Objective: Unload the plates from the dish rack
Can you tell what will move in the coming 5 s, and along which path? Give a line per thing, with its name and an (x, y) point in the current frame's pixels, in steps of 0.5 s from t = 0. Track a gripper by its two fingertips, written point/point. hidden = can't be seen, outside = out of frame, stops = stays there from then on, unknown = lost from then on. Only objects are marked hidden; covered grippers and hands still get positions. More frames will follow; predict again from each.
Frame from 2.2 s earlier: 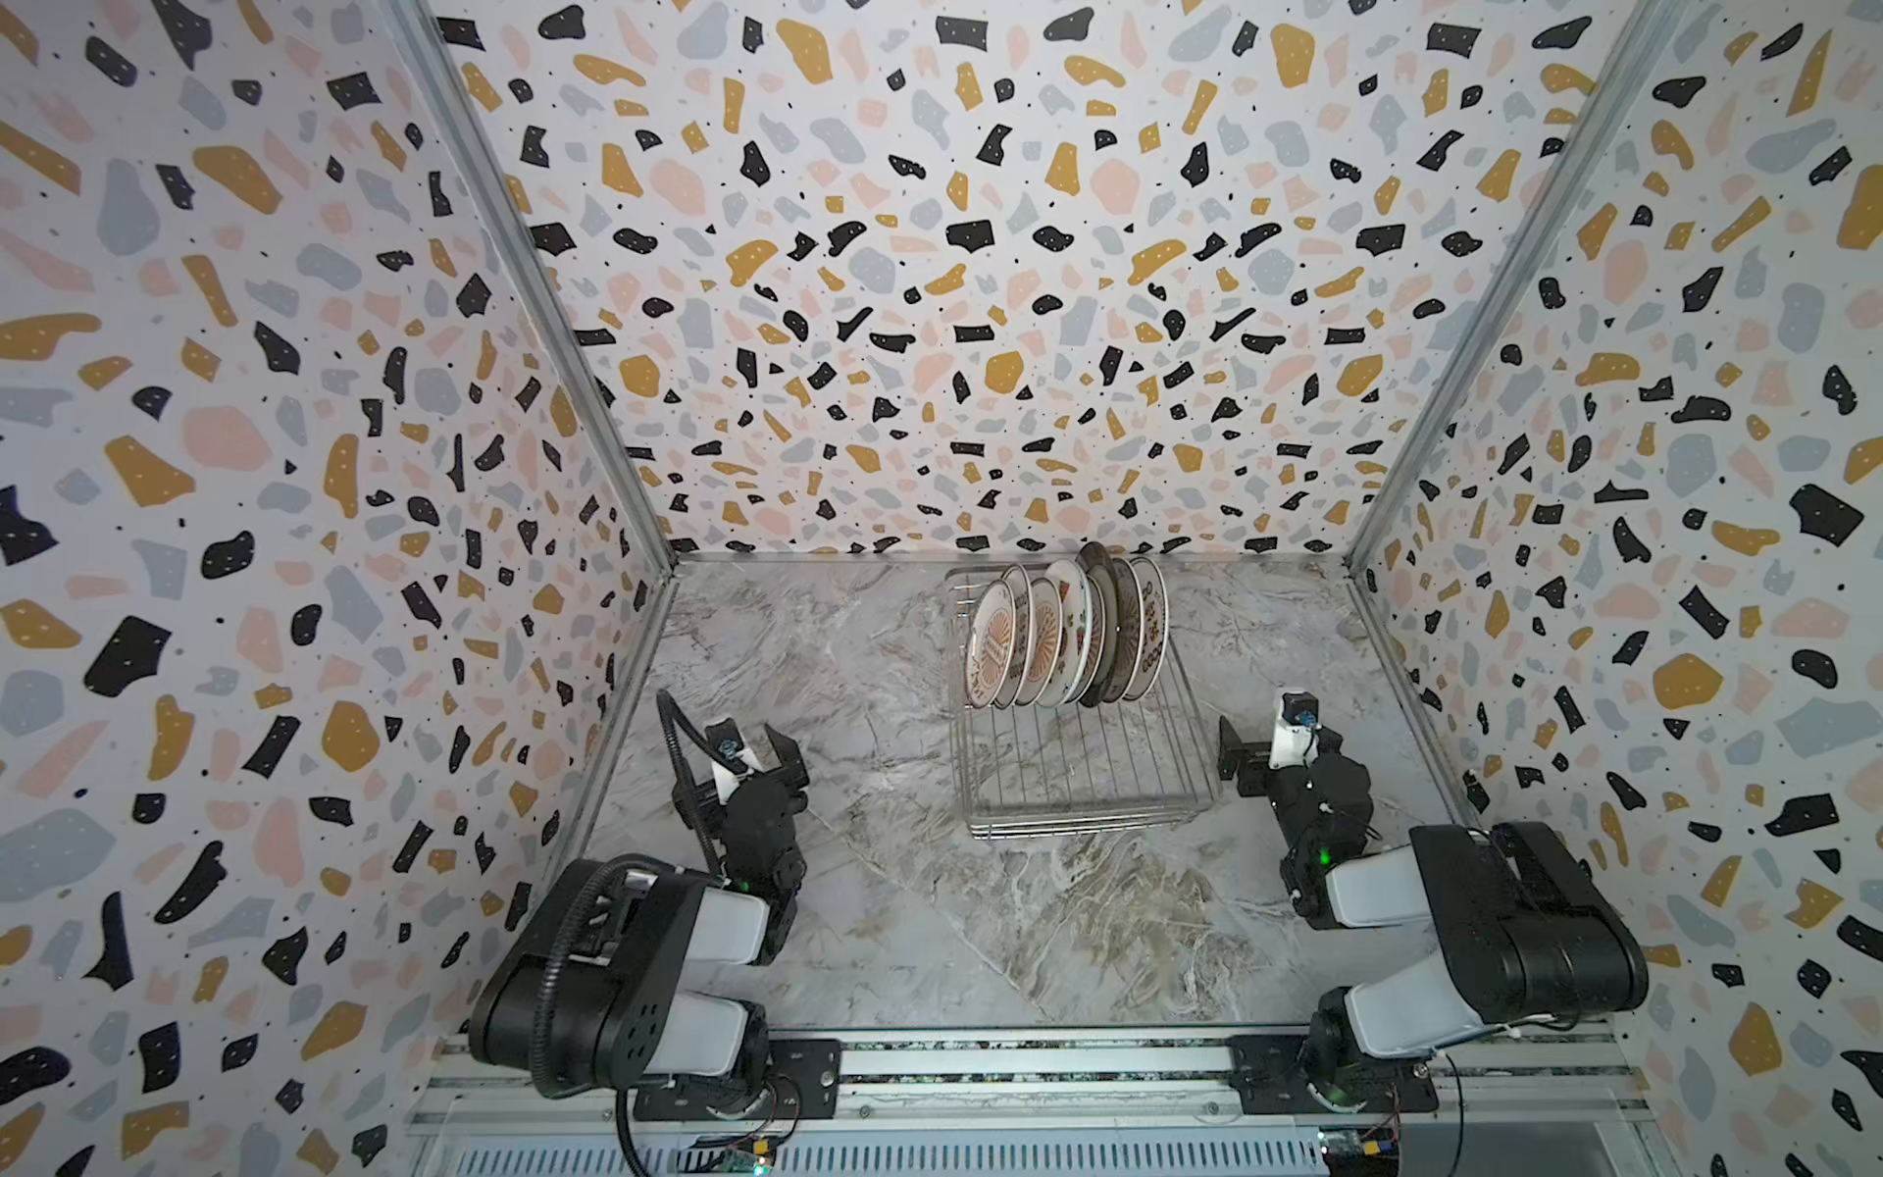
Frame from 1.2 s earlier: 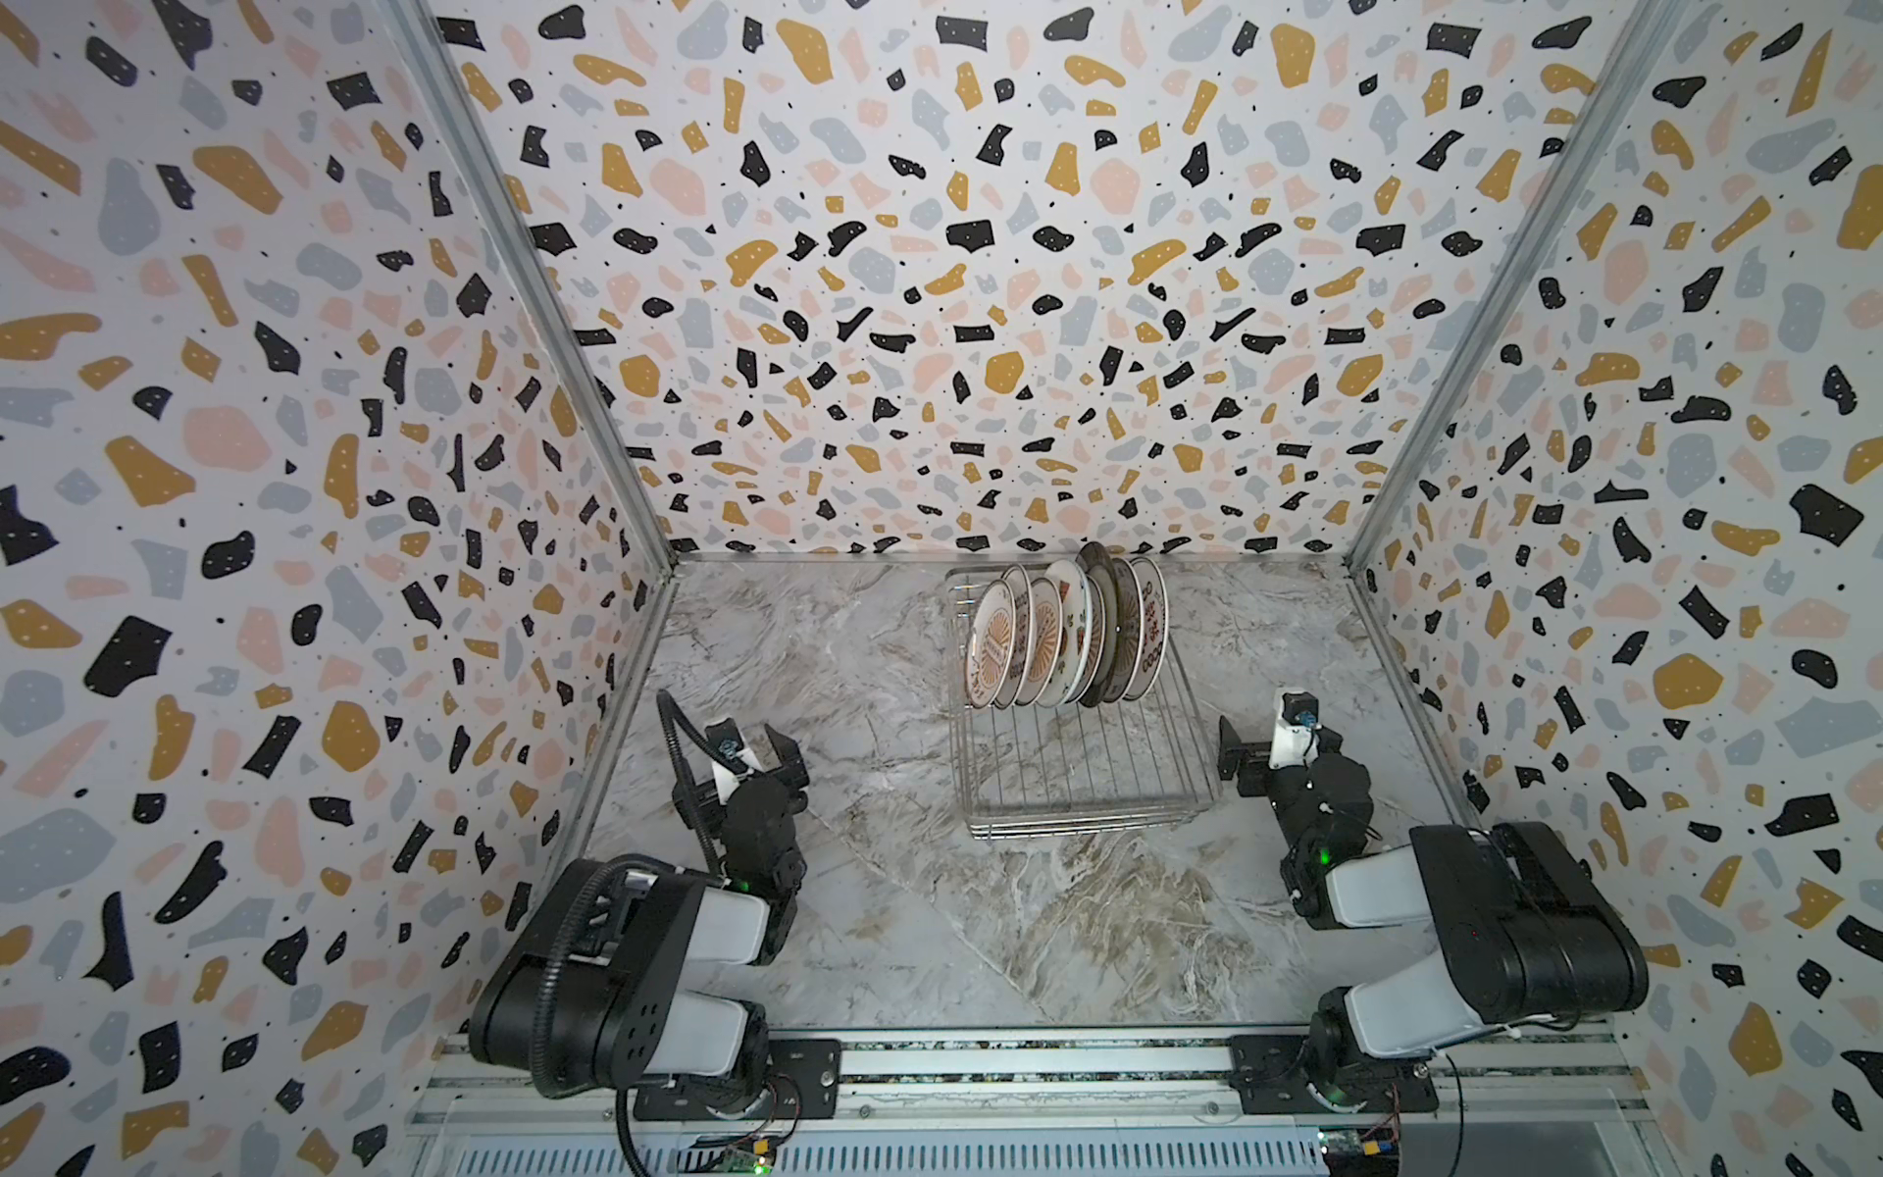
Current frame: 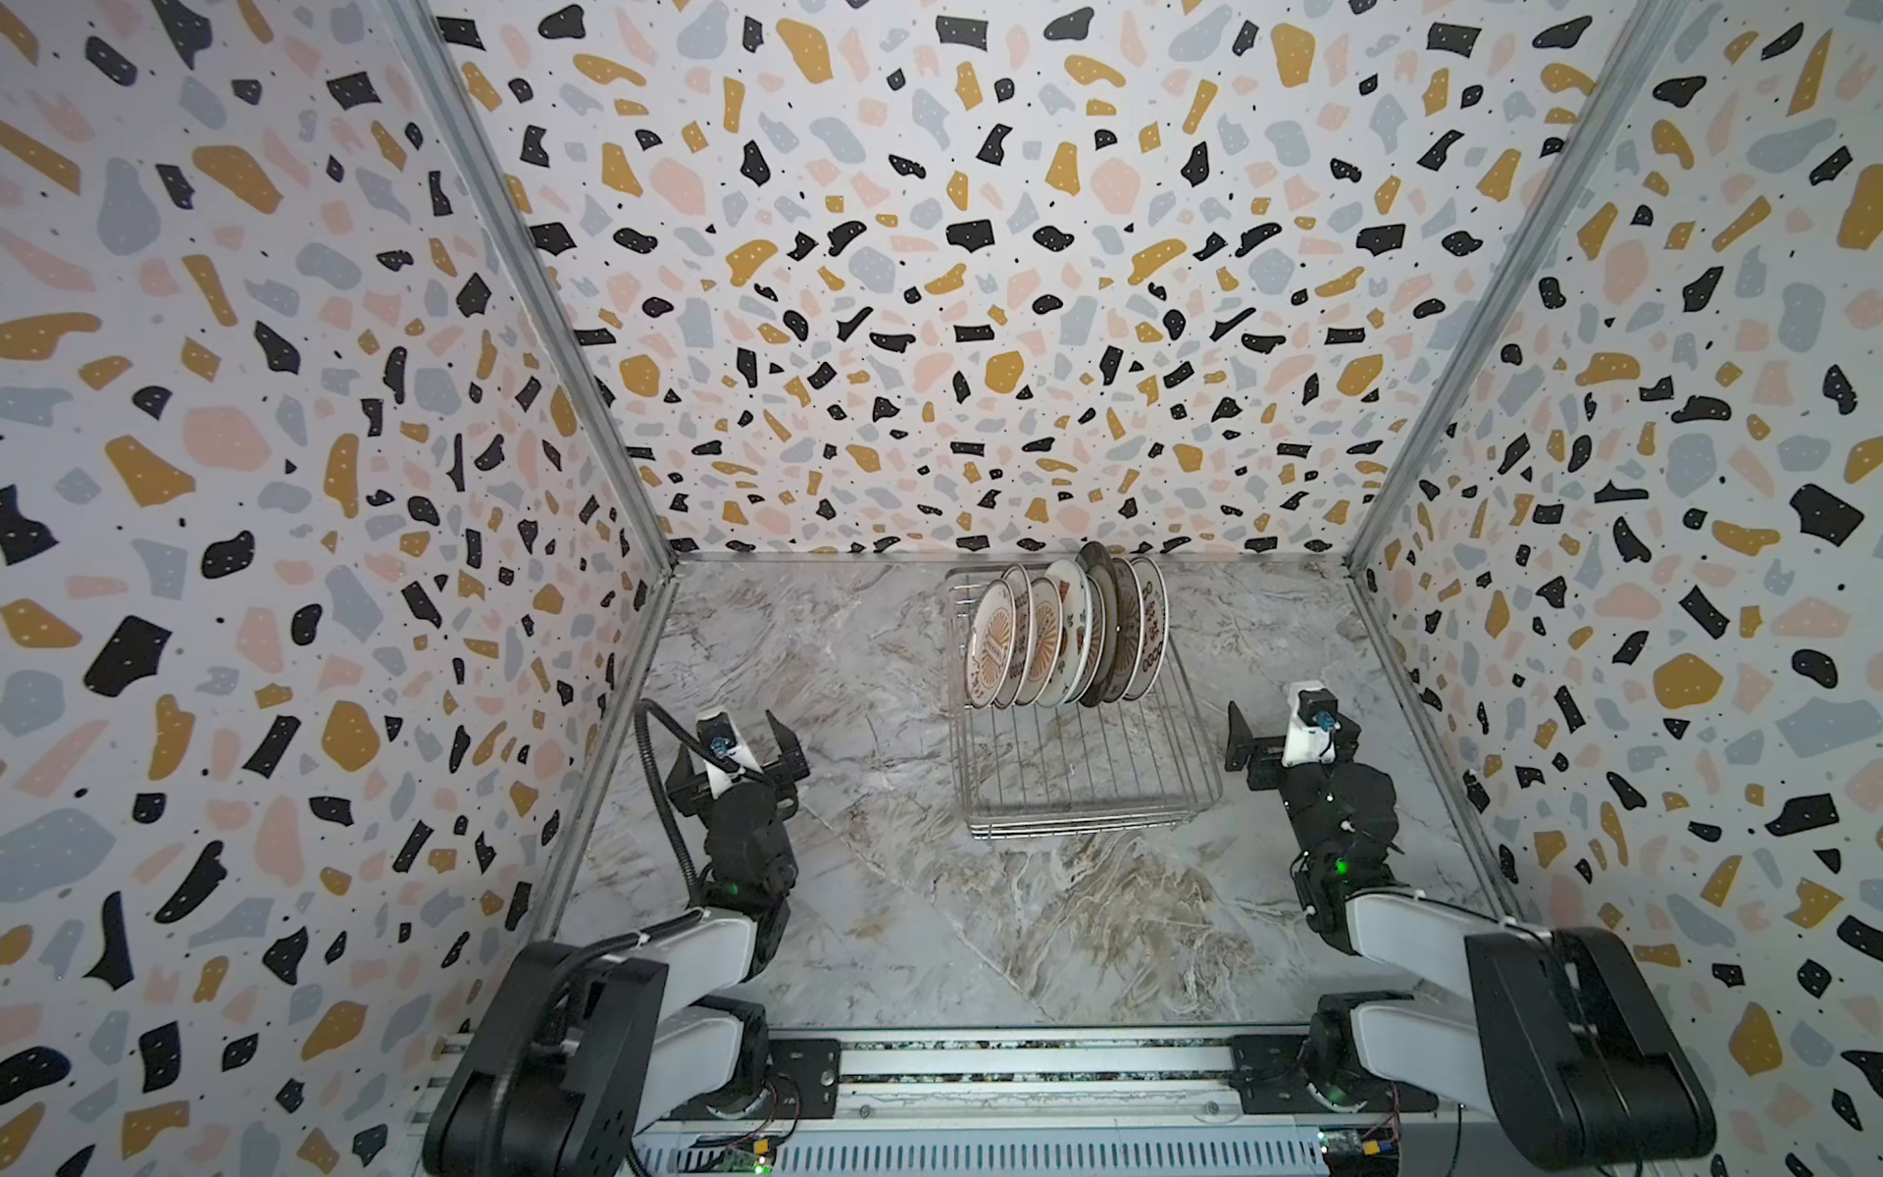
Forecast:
robot's left gripper: (686, 745)/(767, 716) (685, 733)/(745, 691) (728, 707)/(771, 680) (800, 666)/(848, 655) (869, 651)/(933, 648) (899, 657)/(963, 654) (909, 660)/(972, 659) stops
robot's right gripper: (1233, 707)/(1311, 700) (1229, 646)/(1293, 649) (1229, 643)/(1267, 645) (1138, 574)/(1186, 574) (1093, 574)/(1135, 573) (1097, 579)/(1119, 578) (1102, 586)/(1117, 585) (1106, 583)/(1113, 582) (1105, 583)/(1112, 581) (1111, 582)/(1118, 580) (1142, 578)/(1151, 576)

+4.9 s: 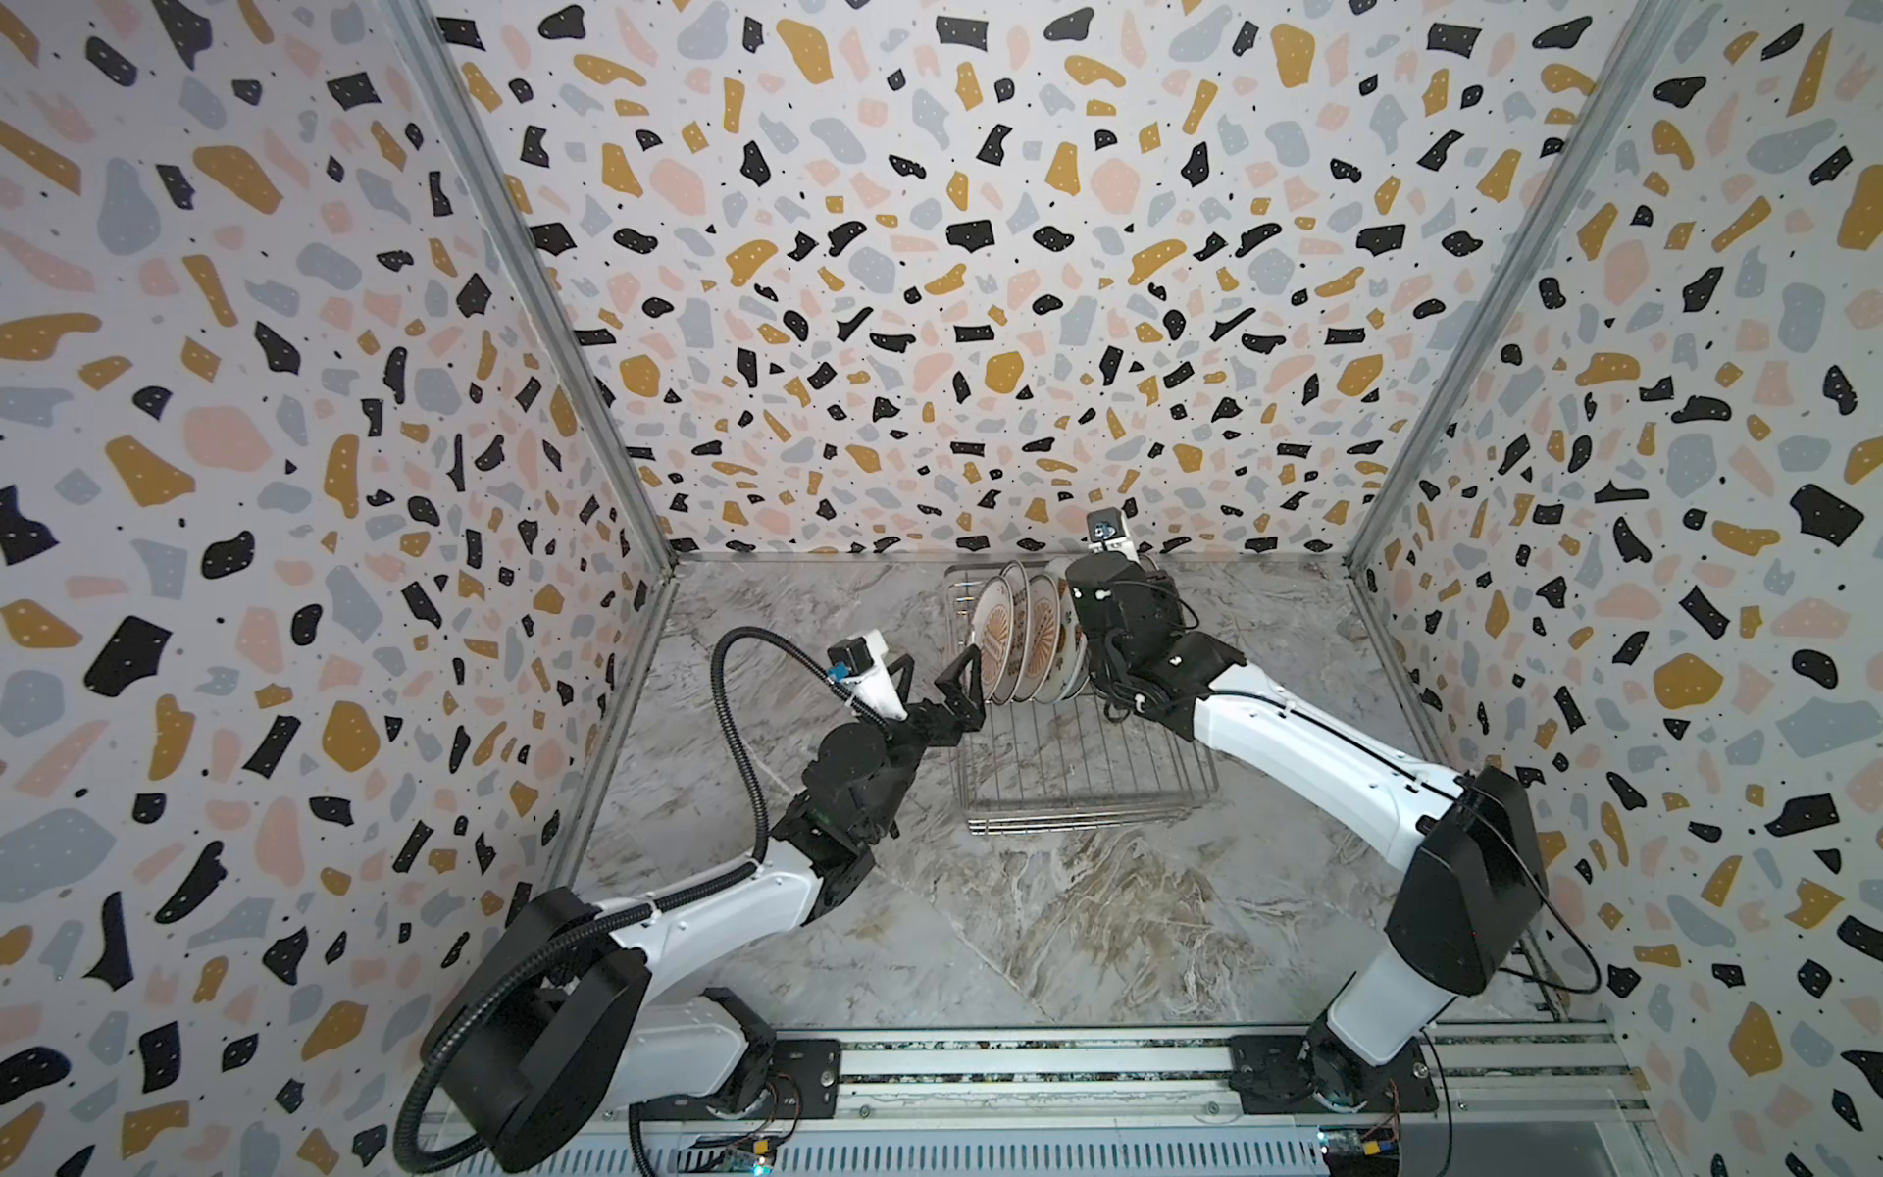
dark-rimmed cream plate: (1112, 633) (1143, 657) (1173, 682) (1164, 699) (1128, 710) (1091, 722) (1067, 738) (1051, 756) (1005, 741) (911, 703) (827, 700)
robot's left gripper: (915, 657)/(979, 651) (930, 658)/(996, 656) (940, 677)/(1010, 680) (939, 717)/(1004, 729) (971, 739)/(1028, 753) (1002, 744)/(1017, 747) (1003, 740)/(1007, 740) (982, 754)/(984, 754) (933, 744)/(935, 743) (841, 726)/(842, 724) (771, 747)/(772, 744)
robot's right gripper: (1136, 574)/(1145, 572) (1195, 601)/(1205, 600) (1232, 664)/(1242, 664) (1218, 706)/(1225, 707) (1160, 706)/(1164, 707) (1146, 697)/(1148, 697) (1139, 697)/(1141, 697) (1118, 709)/(1140, 705) (1115, 712)/(1152, 704) (1028, 730)/(1079, 699) (948, 742)/(996, 700)

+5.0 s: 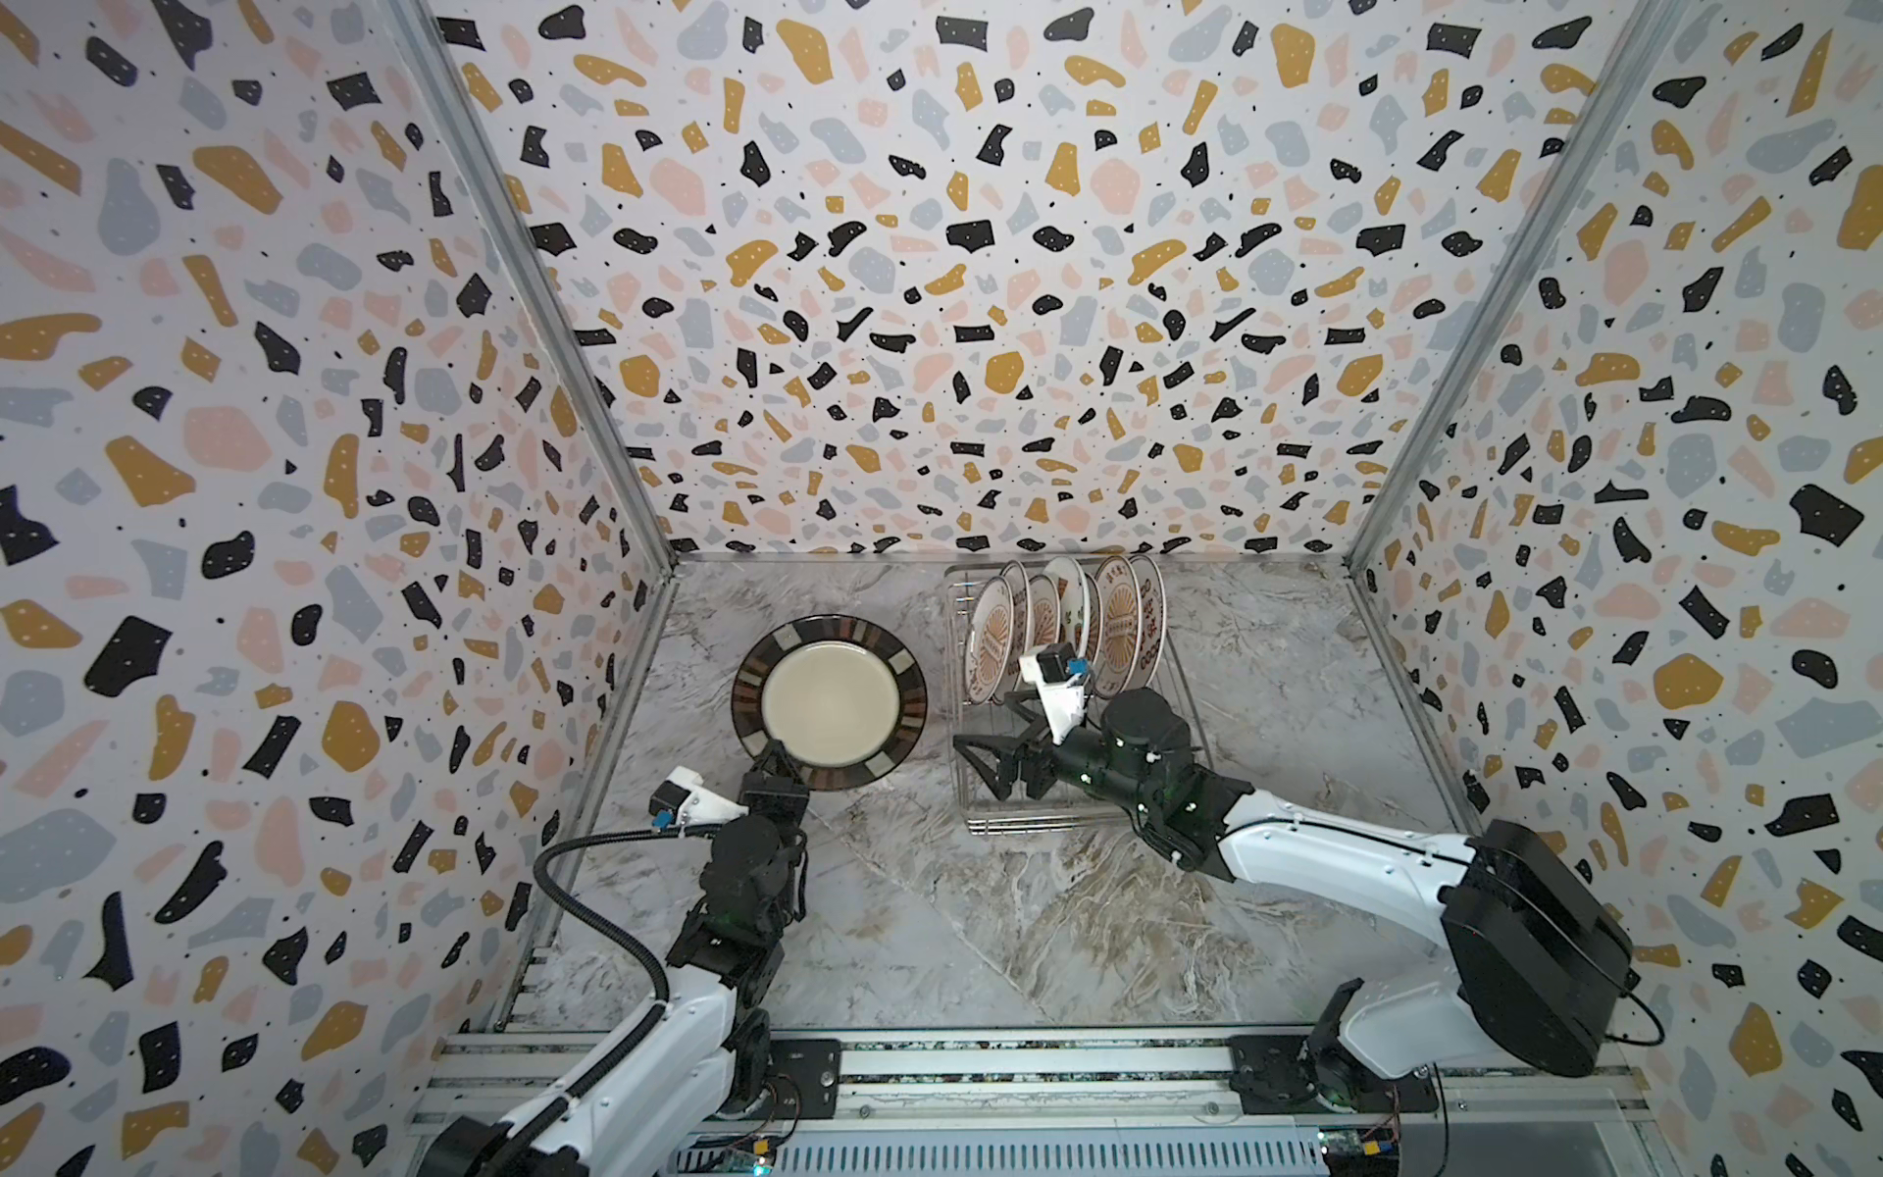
dark-rimmed cream plate: (830, 700) (795, 703) stops
robot's left gripper: (775, 746)/(776, 742) (746, 752)/(747, 748) (744, 748)/(745, 744) (751, 739)/(751, 735) (754, 740)/(754, 734) (748, 739)/(748, 717) (744, 754)/(744, 706) (741, 765)/(740, 704) (738, 773)/(736, 709) (776, 746)/(787, 684) (878, 678)/(920, 650)
robot's right gripper: (955, 741)/(1002, 701) (884, 728)/(935, 688) (860, 728)/(910, 688) (854, 728)/(904, 686) (853, 727)/(904, 686) (854, 725)/(907, 685) (855, 727)/(907, 687) (857, 734)/(913, 690) (927, 701)/(999, 670) (1034, 651)/(1107, 637) (1035, 621)/(1100, 611)

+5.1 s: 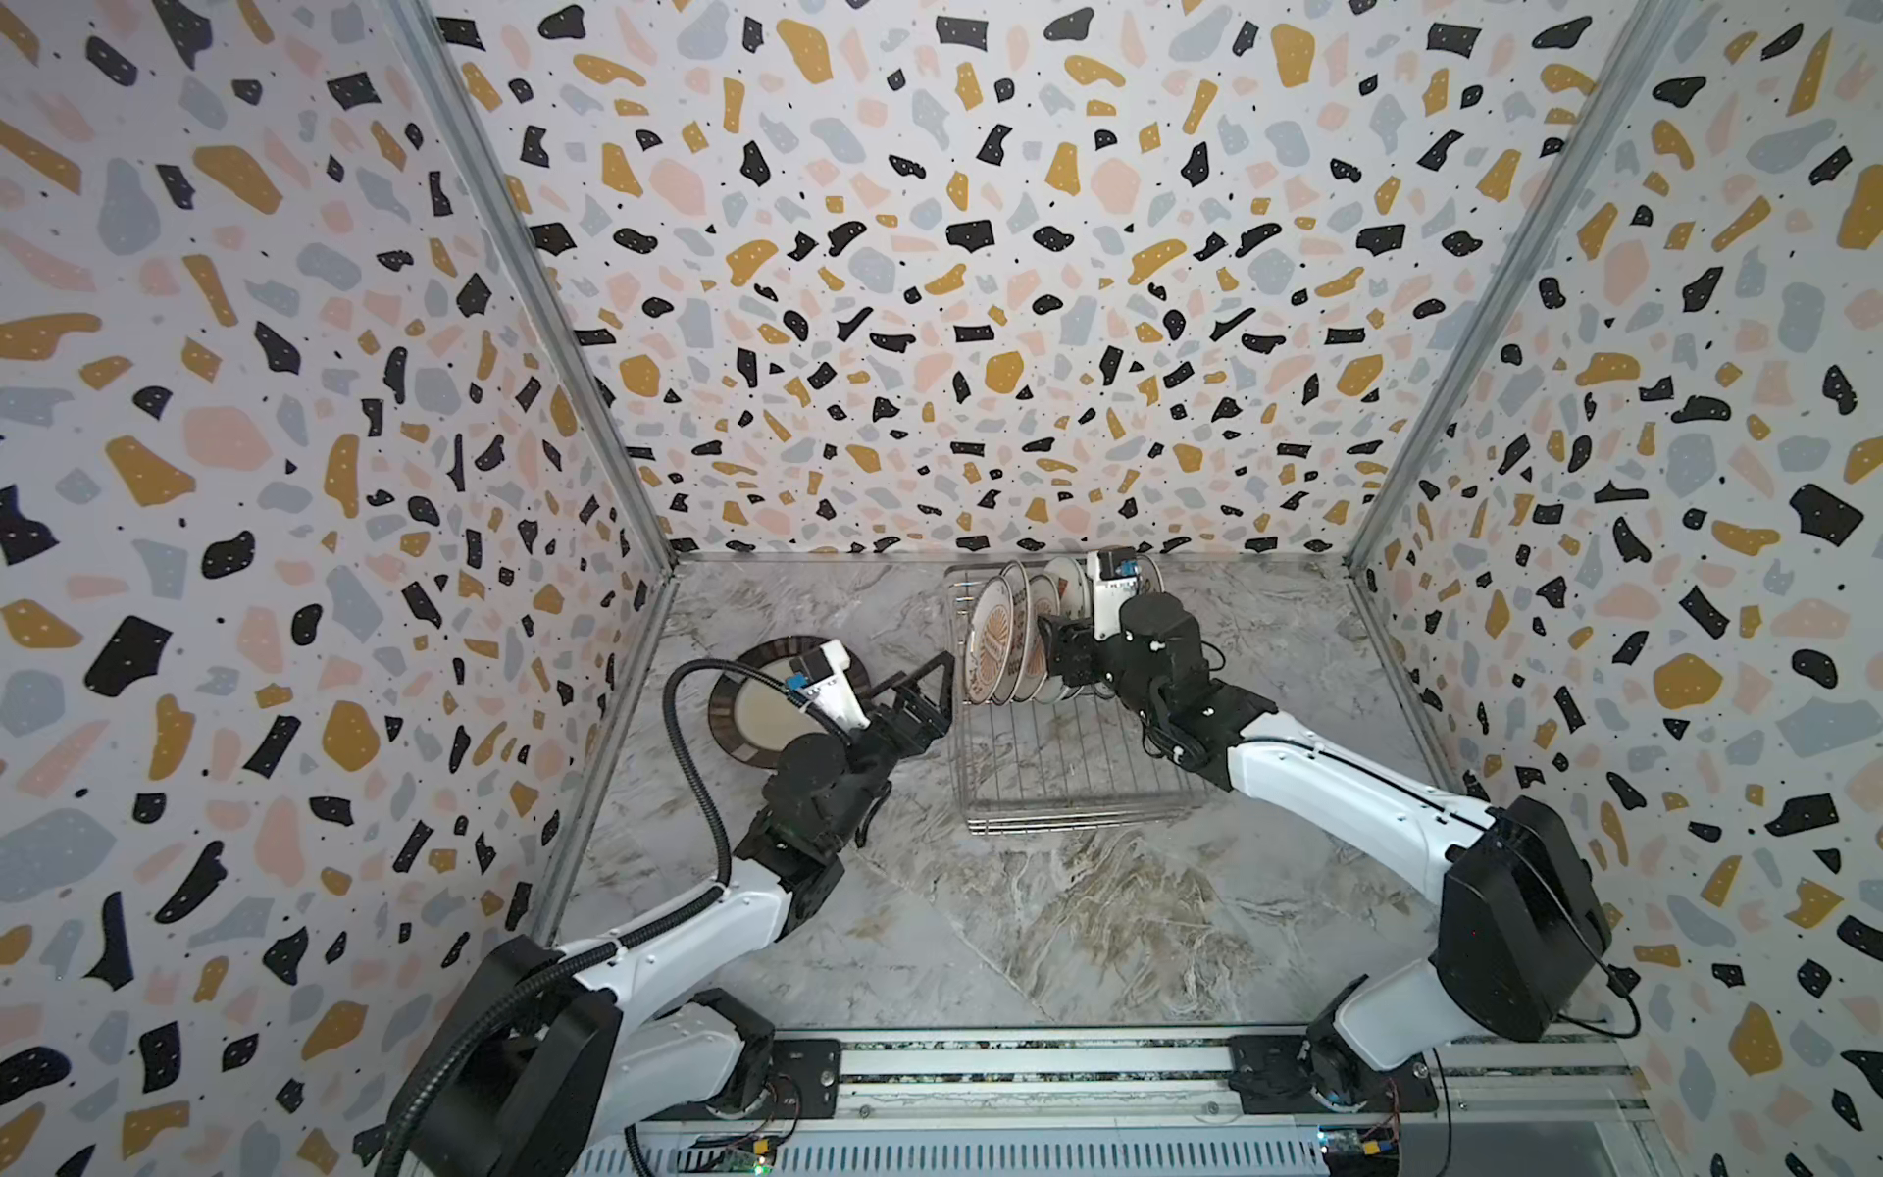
white watermelon-pattern plate: (1071, 633) (1071, 633) (1071, 633) (1071, 633) (1072, 631) (1069, 628) (1073, 620) (1090, 613) (1112, 625) (1115, 660) (1091, 685)
robot's left gripper: (910, 675)/(953, 659) (965, 687)/(1008, 685) (967, 687)/(1014, 683) (951, 689)/(1000, 681) (935, 690)/(986, 676) (933, 692)/(983, 678) (938, 693)/(988, 681) (930, 705)/(977, 696) (942, 699)/(985, 705) (942, 716)/(993, 726) (975, 728)/(1019, 737)
robot's right gripper: (1042, 617)/(1094, 609) (1063, 591)/(1090, 588) (1070, 600)/(1087, 598) (1076, 593)/(1090, 592) (1081, 593)/(1089, 592) (1074, 590)/(1082, 589) (1078, 578)/(1086, 577) (1113, 564)/(1122, 563) (1162, 591)/(1172, 590) (1168, 626)/(1176, 625) (1146, 640)/(1151, 639)

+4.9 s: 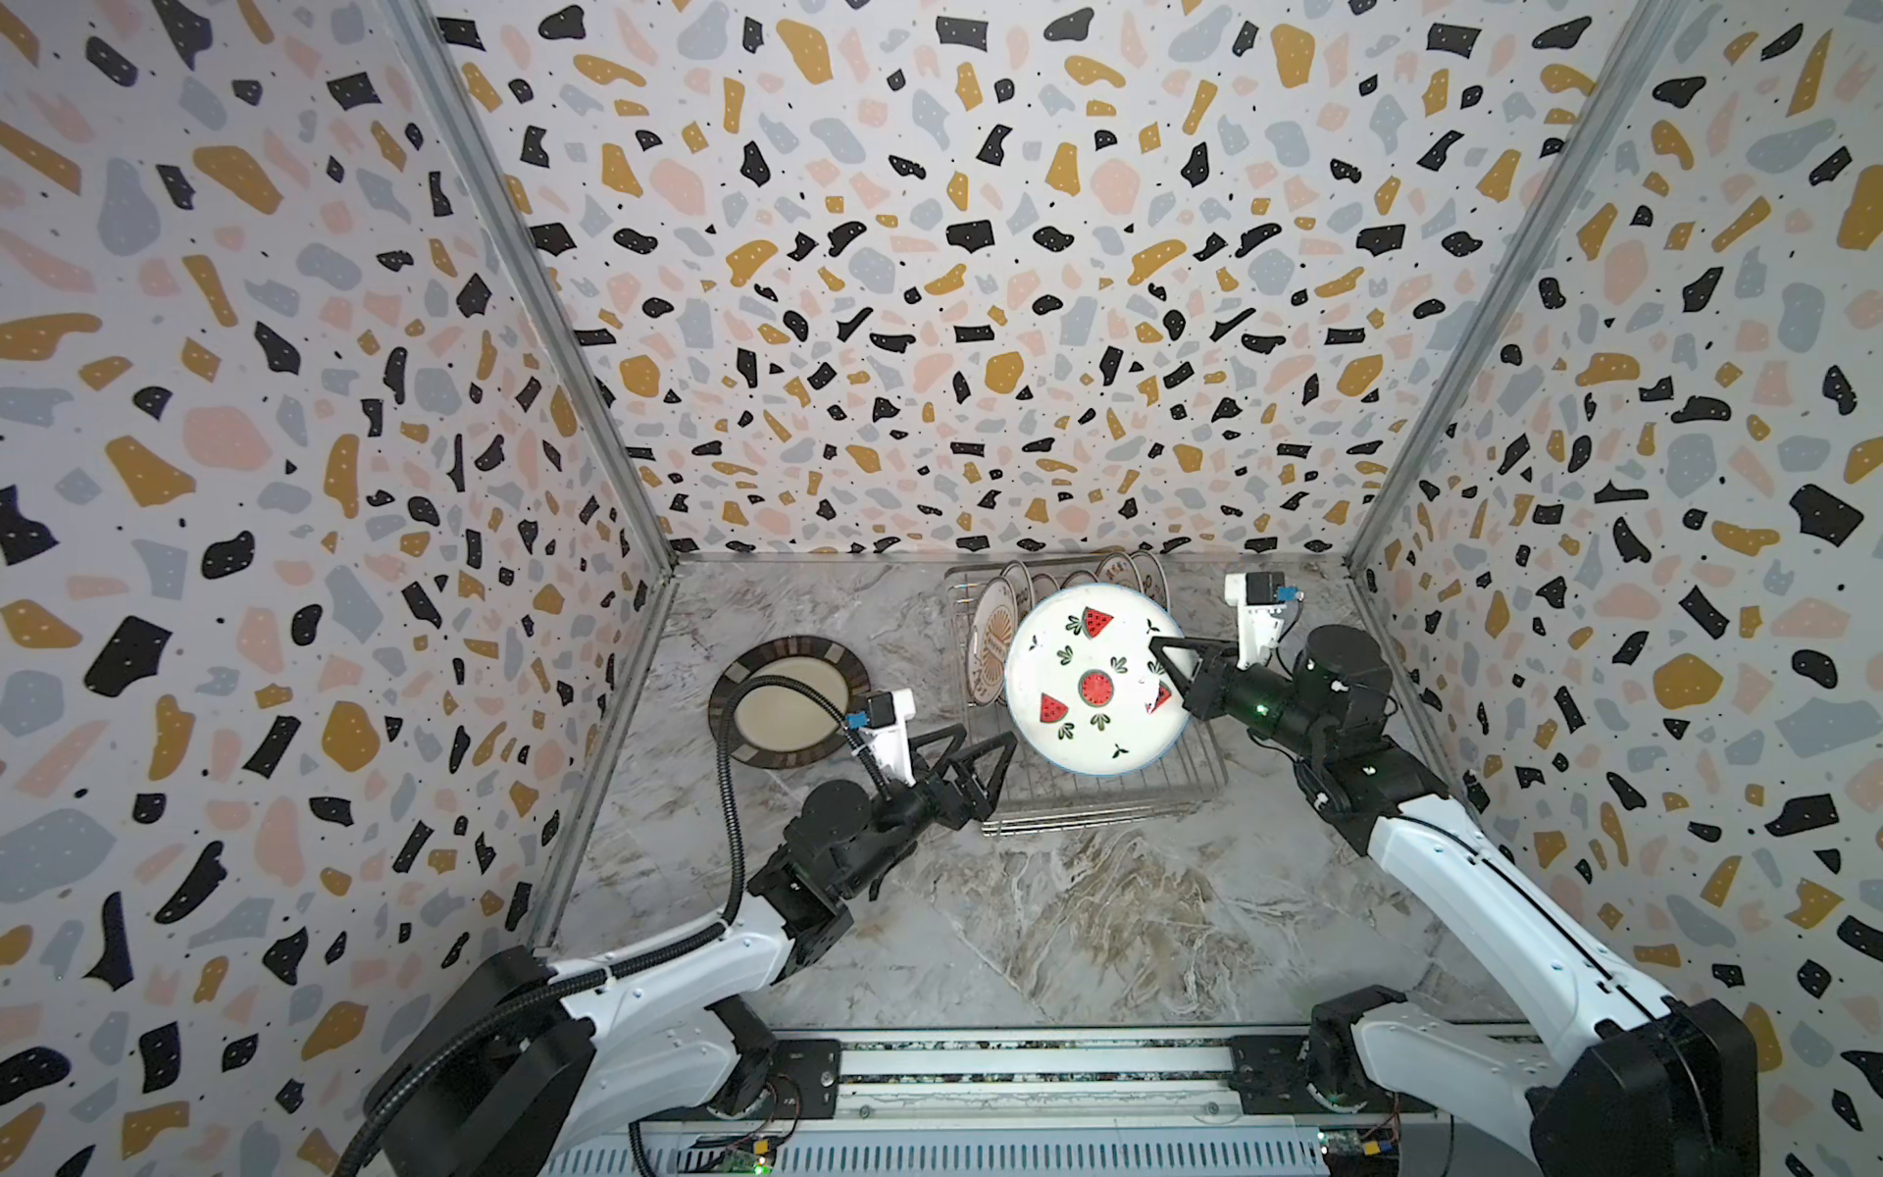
white watermelon-pattern plate: (1097, 680) (1072, 701) (1066, 713) (1067, 711) (1059, 705) (1044, 697) (1030, 690) (973, 677) (874, 660) (813, 673) (794, 693)
robot's left gripper: (967, 730)/(1015, 740) (992, 725)/(1020, 724) (1006, 723)/(1015, 720) (1019, 726)/(1023, 724) (1018, 724)/(1020, 722) (1010, 729)/(1013, 727) (984, 711)/(987, 709) (934, 701)/(936, 697) (832, 687)/(833, 683) (785, 712)/(785, 707) (764, 730)/(766, 724)
robot's right gripper: (1151, 642)/(1156, 641) (1131, 661)/(1133, 660) (1122, 667)/(1124, 665) (1116, 662)/(1118, 661) (1111, 657)/(1115, 656) (1091, 670)/(1115, 660) (1097, 670)/(1137, 655) (1055, 701)/(1099, 669) (967, 722)/(1015, 679) (874, 732)/(924, 679) (842, 734)/(895, 686)

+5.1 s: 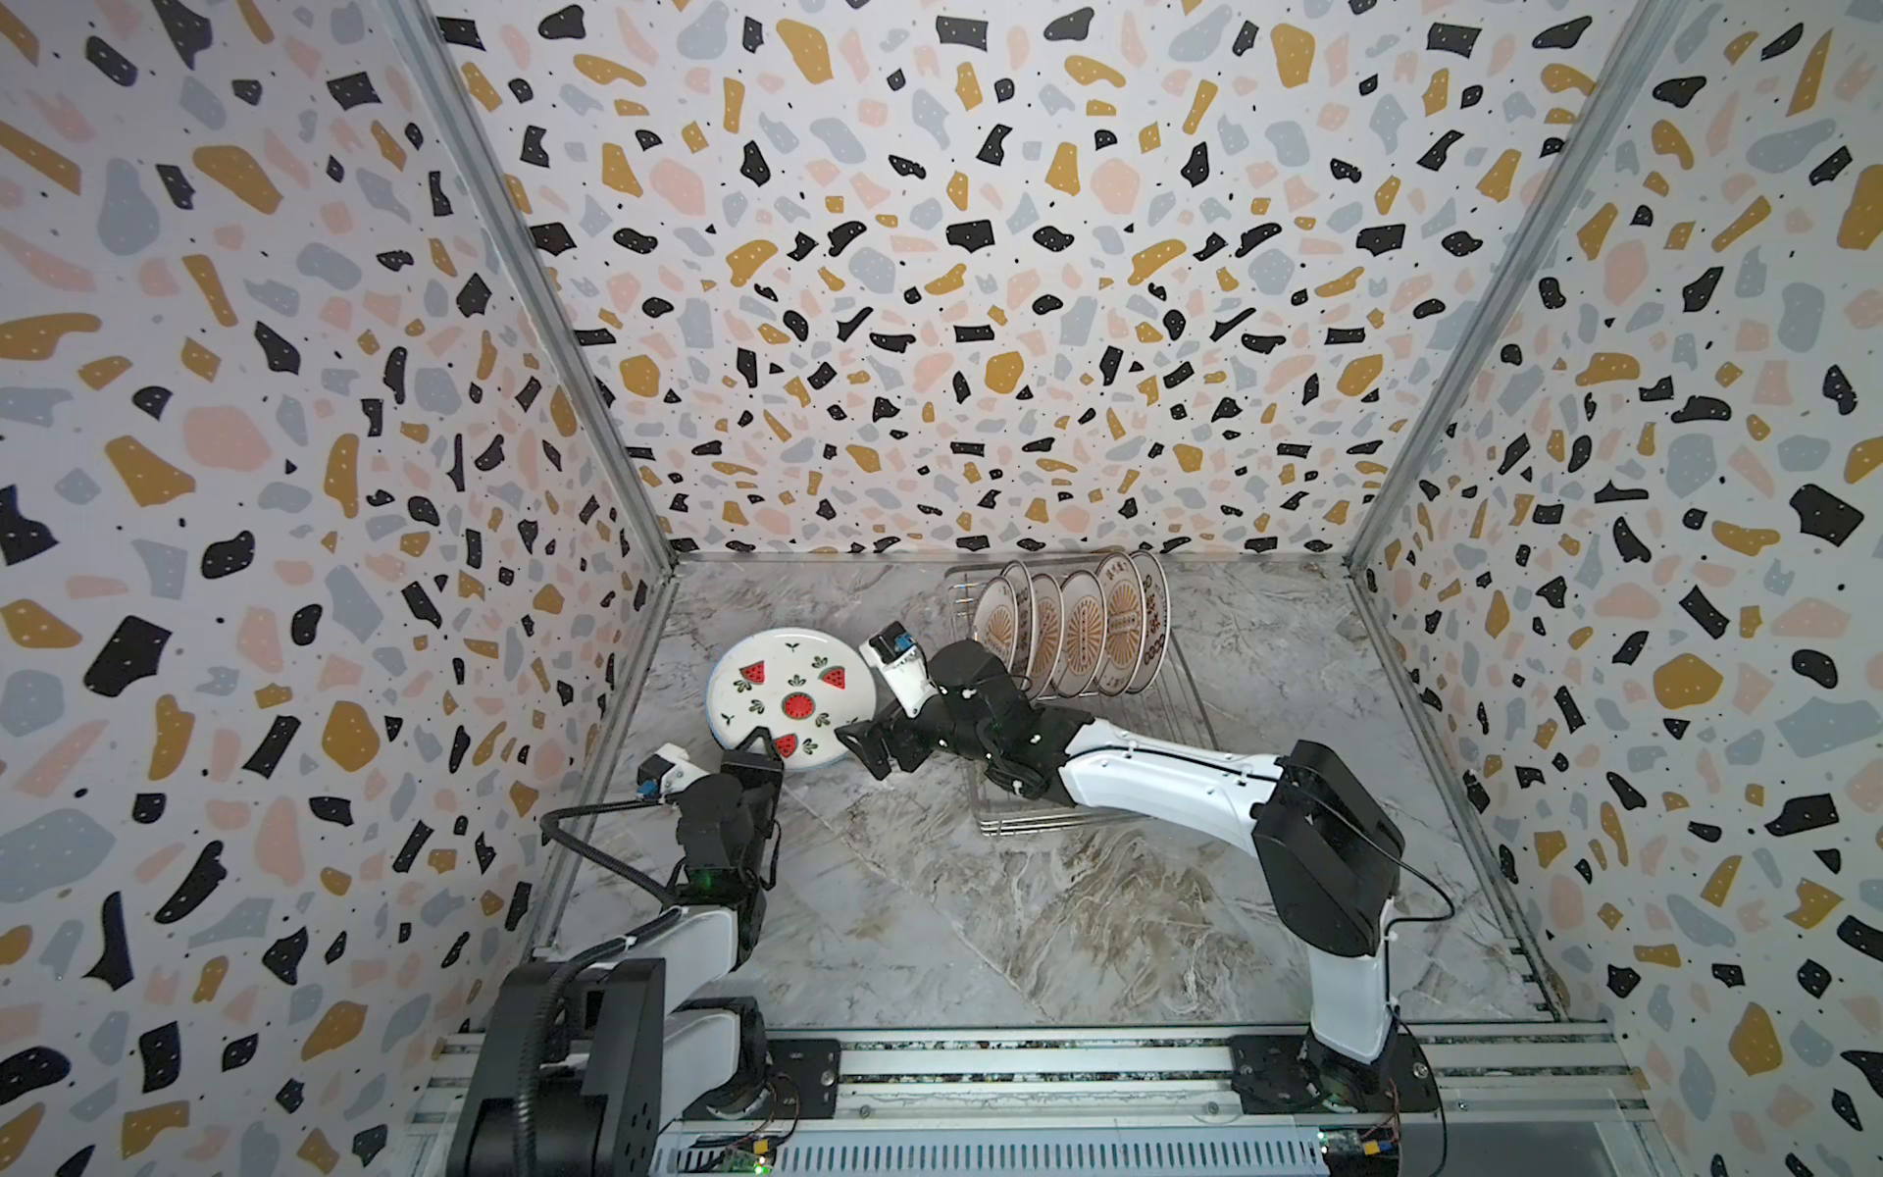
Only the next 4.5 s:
robot's left gripper: (760, 737)/(762, 730) (747, 746)/(749, 739) (748, 738)/(749, 731) (750, 744)/(752, 737) (751, 747)/(756, 731) (742, 752)/(757, 715) (726, 753)/(743, 714) (694, 745)/(719, 683) (742, 731)/(774, 689) (893, 733)/(942, 726)
robot's right gripper: (838, 732)/(891, 684) (815, 729)/(868, 685) (813, 730)/(864, 685) (811, 737)/(862, 692) (818, 736)/(870, 693) (835, 748)/(888, 706) (835, 728)/(890, 687) (842, 729)/(899, 681) (924, 738)/(990, 688) (1053, 679)/(1124, 657)

